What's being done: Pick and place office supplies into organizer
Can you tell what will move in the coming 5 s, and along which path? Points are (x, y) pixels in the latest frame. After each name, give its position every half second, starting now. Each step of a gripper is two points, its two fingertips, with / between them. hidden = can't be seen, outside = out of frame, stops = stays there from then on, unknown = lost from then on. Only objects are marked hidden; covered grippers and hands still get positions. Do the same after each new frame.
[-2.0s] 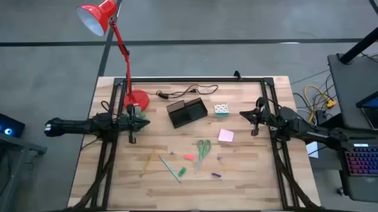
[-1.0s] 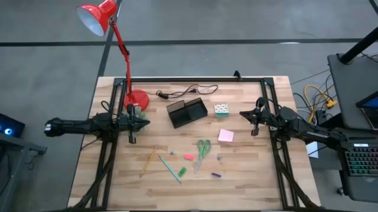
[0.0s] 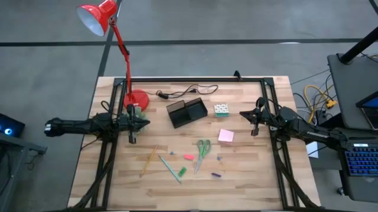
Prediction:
robot's left gripper: (149, 122)/(149, 122) (149, 122)/(149, 122) (149, 122)/(149, 122) (149, 122)/(149, 122) (149, 122)/(149, 122) (149, 122)/(149, 122) (148, 118)/(148, 118) (146, 116)/(147, 117) (146, 114)/(147, 118) (148, 111)/(149, 115) (148, 109)/(149, 113)
robot's right gripper: (239, 113)/(239, 113) (239, 113)/(239, 113) (239, 113)/(239, 113) (239, 113)/(239, 113) (239, 113)/(239, 113) (239, 112)/(239, 112) (243, 108)/(243, 108) (241, 110)/(241, 109) (239, 112)/(240, 108) (240, 111)/(242, 105) (232, 108)/(234, 102)

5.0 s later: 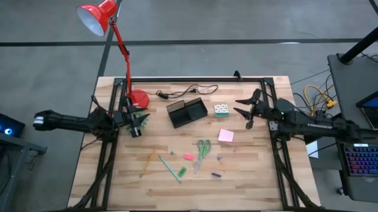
robot's right gripper: (232, 108)/(234, 102) (223, 113)/(224, 109) (220, 115)/(220, 112) (220, 114)/(220, 111) (220, 116)/(220, 112) (219, 117)/(219, 110) (219, 117)/(219, 110) (218, 118)/(217, 112) (218, 117)/(218, 111) (219, 116)/(218, 110) (220, 115)/(220, 109)

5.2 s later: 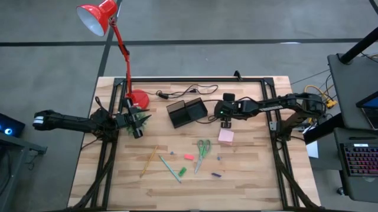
patterned teal and white box: hidden hidden hidden hidden hidden hidden hidden (220, 105) (219, 103) (213, 104) (205, 108)
robot's right gripper: (220, 113)/(221, 107) (219, 115)/(219, 109) (219, 115)/(219, 110) (219, 114)/(219, 109) (219, 113)/(219, 110) (219, 112)/(219, 112) (219, 112)/(219, 112) (220, 108)/(220, 108) (218, 104)/(218, 104) (214, 107)/(214, 107) (203, 109)/(203, 109)

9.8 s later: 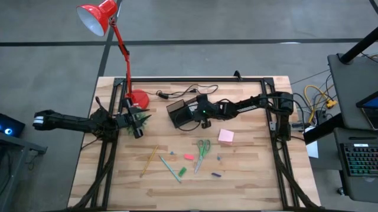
robot's right gripper: (195, 111)/(195, 110) (195, 111)/(195, 108) (196, 113)/(195, 110) (196, 115)/(196, 112) (210, 124)/(210, 121) (222, 138)/(222, 136) (225, 143)/(225, 136) (229, 144)/(230, 138) (231, 142)/(231, 138) (231, 141)/(231, 141) (229, 138)/(229, 138)

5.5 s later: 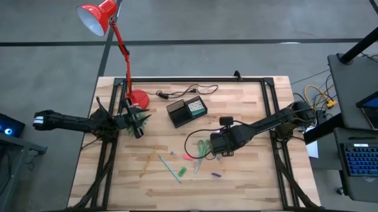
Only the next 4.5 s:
pink sticky note pad: hidden hidden hidden hidden (224, 135) (223, 135) (219, 135) (216, 132) (210, 121) (202, 108)
robot's right gripper: (222, 134)/(222, 134) (219, 137)/(219, 136) (219, 145)/(219, 138) (221, 144)/(221, 138) (222, 144)/(223, 139) (221, 141)/(221, 141) (220, 140)/(220, 140) (219, 135)/(219, 135) (215, 126)/(215, 126) (204, 112)/(204, 112)

